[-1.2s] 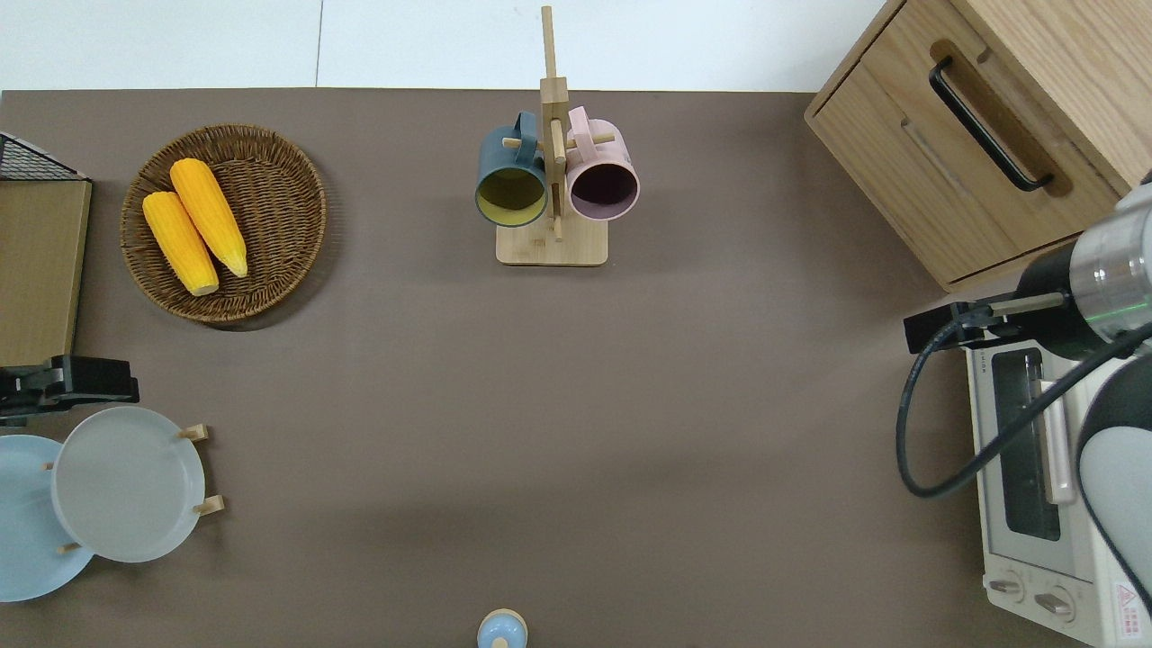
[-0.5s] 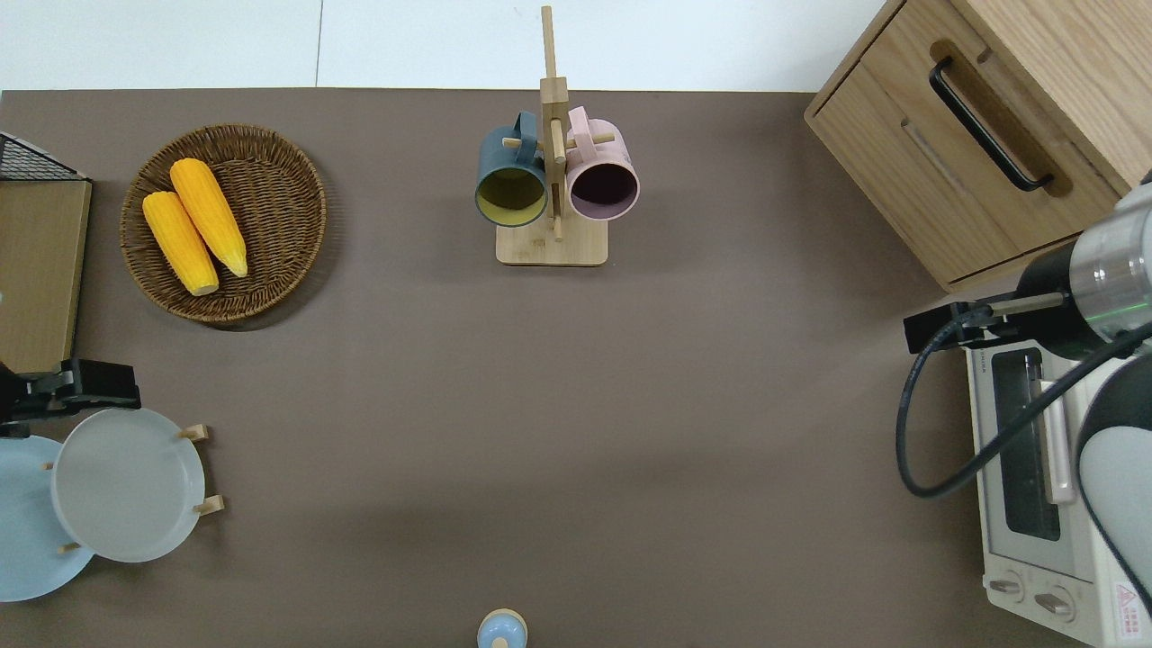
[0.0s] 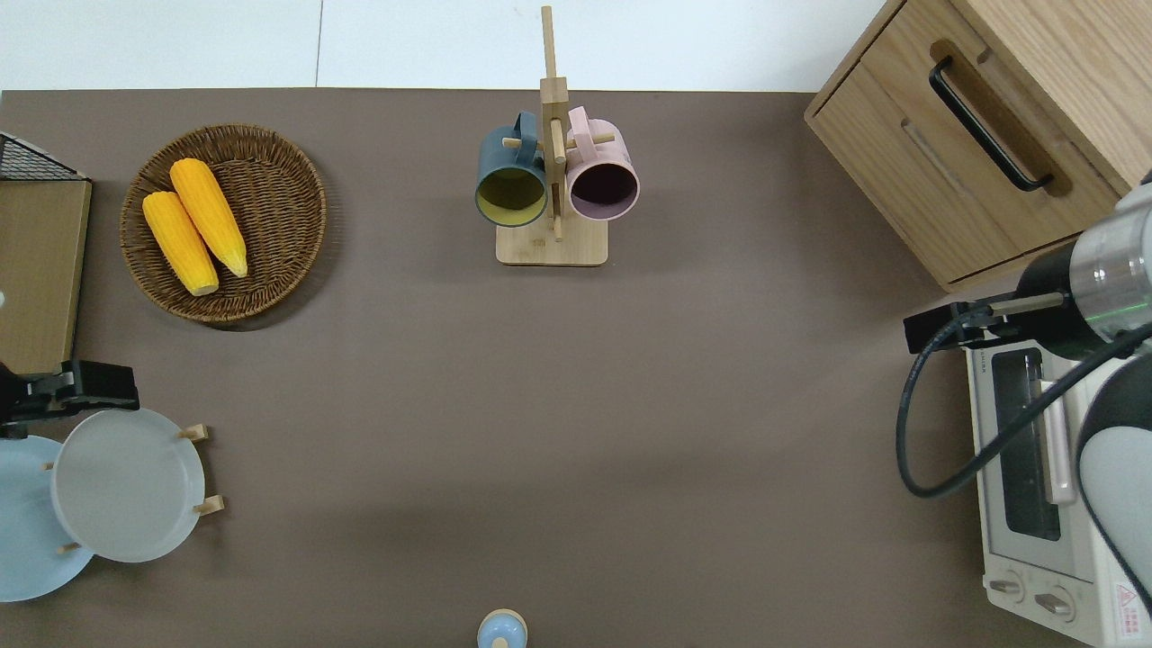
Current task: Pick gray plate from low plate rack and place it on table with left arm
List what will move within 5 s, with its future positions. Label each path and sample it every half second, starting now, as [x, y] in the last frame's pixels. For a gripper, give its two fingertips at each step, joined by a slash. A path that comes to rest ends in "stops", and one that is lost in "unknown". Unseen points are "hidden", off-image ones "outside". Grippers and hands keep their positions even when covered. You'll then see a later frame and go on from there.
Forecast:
gray plate: [128, 484] [128, 484] [128, 484] [128, 484] [128, 484] [128, 484] [119, 474] [111, 472] [112, 478] [170, 474] [265, 463]
left gripper: [139, 392]/[135, 400] [140, 419]/[132, 433] [136, 434]/[119, 451] [128, 449]/[102, 469] [119, 447]/[81, 475] [113, 443]/[65, 479] [104, 435]/[53, 474] [98, 433]/[42, 473] [96, 436]/[37, 478] [143, 439]/[96, 473] [223, 442]/[197, 461]

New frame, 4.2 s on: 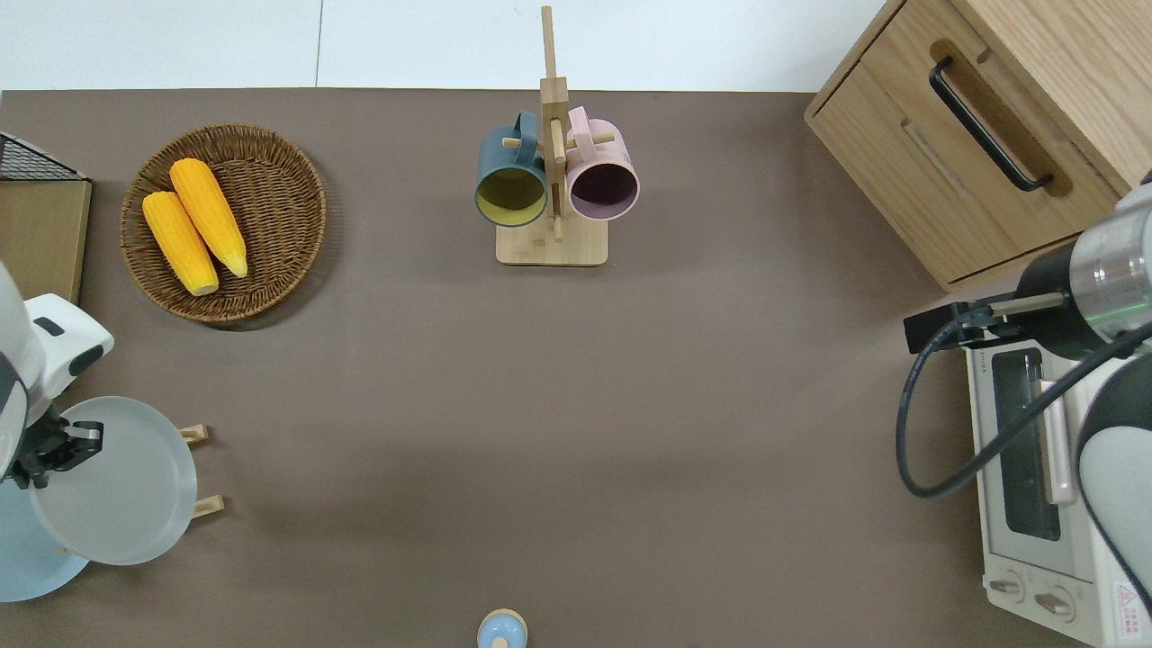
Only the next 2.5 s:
gray plate: [113, 481] [208, 470] [302, 459] [366, 463] [368, 478] [383, 471]
left gripper: [95, 437]/[36, 481] [175, 440]/[137, 468] [255, 443]/[237, 456] [310, 457]/[306, 461] [313, 472]/[309, 476] [324, 472]/[312, 473]

